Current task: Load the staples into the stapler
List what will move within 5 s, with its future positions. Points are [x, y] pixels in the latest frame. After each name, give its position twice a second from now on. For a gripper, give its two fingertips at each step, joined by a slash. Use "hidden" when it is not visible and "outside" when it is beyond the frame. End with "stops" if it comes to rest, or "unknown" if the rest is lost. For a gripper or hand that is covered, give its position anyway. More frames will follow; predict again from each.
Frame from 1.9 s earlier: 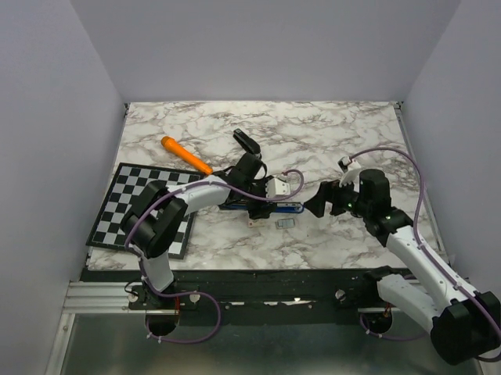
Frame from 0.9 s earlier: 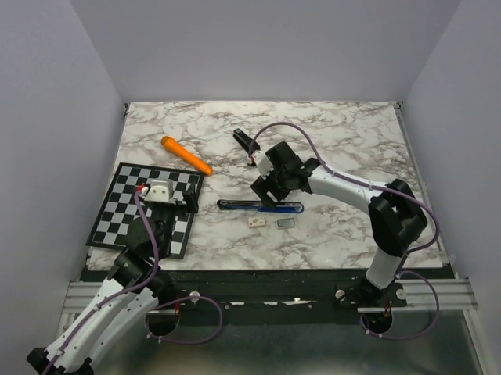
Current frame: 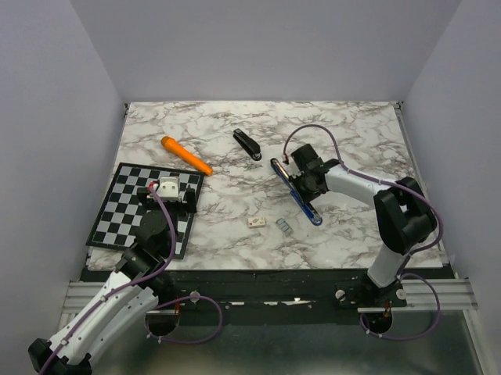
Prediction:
blue stapler: [296, 192] [307, 193] stops
black stapler: [247, 145] [247, 145] [247, 145] [247, 145] [247, 145] [247, 145] [247, 145] [249, 147] [255, 160] [259, 190] [260, 192]
robot's left gripper: [158, 184]/[188, 185] [159, 184]/[189, 185] [159, 184]/[189, 186] [159, 184]/[189, 186] [159, 184]/[189, 186] [181, 177]/[210, 180] [186, 188]/[214, 188] [180, 197]/[208, 195] [181, 196]/[209, 196] [213, 190]/[236, 205] [239, 192]/[249, 215]
robot's right gripper: [302, 202]/[305, 200] [308, 206]/[319, 203] [279, 220]/[296, 208] [282, 234]/[300, 219] [296, 220]/[315, 208] [283, 206]/[304, 194] [260, 163]/[280, 156] [249, 152]/[262, 146] [254, 158]/[259, 155] [267, 194]/[270, 190] [275, 191]/[293, 177]

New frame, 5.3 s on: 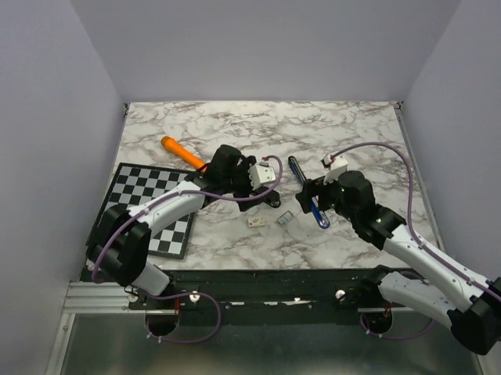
black stapler: [261, 194] [261, 194] [260, 190] [260, 179] [267, 180] [268, 182] [271, 183] [273, 183] [274, 173] [274, 167] [271, 172]
robot's left gripper: [254, 178]/[261, 203] [267, 182]/[268, 203] [270, 187]/[271, 193] [263, 172]/[265, 179] [267, 170]/[272, 175] [270, 172]/[275, 177] [274, 175]/[279, 181] [257, 176]/[262, 182] [227, 188]/[229, 189] [211, 188]/[226, 191] [240, 169]/[257, 190]
robot's right gripper: [297, 194]/[320, 185] [307, 195]/[331, 189] [305, 197]/[329, 191] [296, 188]/[319, 185] [285, 179]/[305, 179] [283, 175]/[294, 176] [283, 174]/[288, 174] [293, 173]/[293, 173] [309, 156]/[309, 156] [312, 149]/[312, 149] [305, 156]/[305, 156]

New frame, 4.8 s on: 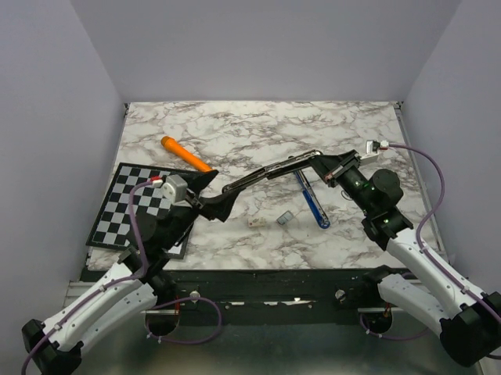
black stapler: [272, 170] [270, 175] [268, 179] [264, 183] [249, 192] [252, 197] [258, 200] [264, 203] [285, 193] [314, 175] [320, 180]
robot's left gripper: [219, 171]/[240, 187] [252, 175]/[263, 196] [257, 182]/[260, 190] [249, 185]/[253, 192] [240, 194]/[242, 201] [247, 198]/[249, 205] [250, 201]/[251, 208] [251, 203]/[251, 210] [234, 168]/[246, 196] [187, 170]/[214, 181] [178, 176]/[206, 182]
robot's right gripper: [307, 154]/[307, 154] [303, 157]/[303, 157] [302, 159]/[302, 159] [307, 163]/[314, 167] [307, 165]/[327, 152] [276, 202]/[281, 178] [265, 203]/[266, 184] [266, 203]/[265, 201] [279, 201]/[279, 200] [321, 168]/[322, 167] [328, 179]/[329, 179]

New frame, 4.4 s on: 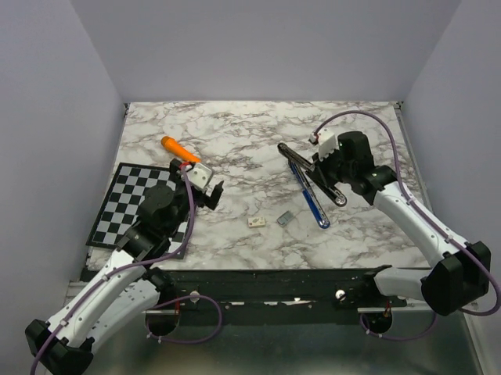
black stapler: [312, 173] [318, 179] [324, 184] [329, 188] stops
robot's left gripper: [196, 163]/[222, 180] [178, 177]/[207, 183] [177, 174]/[205, 180] [175, 174]/[204, 179] [175, 174]/[204, 179] [175, 174]/[204, 179] [176, 174]/[205, 180] [176, 174]/[205, 180] [176, 174]/[205, 179] [177, 174]/[206, 179] [181, 169]/[209, 172]
robot's right gripper: [314, 173]/[315, 172] [328, 177]/[329, 176] [330, 189]/[331, 189] [328, 196]/[336, 194] [313, 193]/[332, 191] [300, 212]/[319, 210] [297, 208]/[316, 206] [329, 192]/[353, 197] [323, 207]/[344, 212] [315, 208]/[335, 212] [298, 198]/[318, 193]

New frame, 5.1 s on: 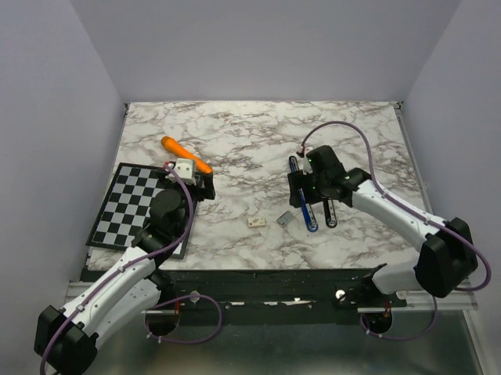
robot's right gripper: [290, 202]/[309, 196] [282, 211]/[288, 208] [285, 214]/[288, 212] [286, 217]/[290, 215] [288, 216]/[291, 214] [287, 215]/[290, 213] [286, 215]/[290, 212] [285, 213]/[290, 211] [285, 214]/[290, 211] [288, 214]/[289, 214] [286, 205]/[287, 205]

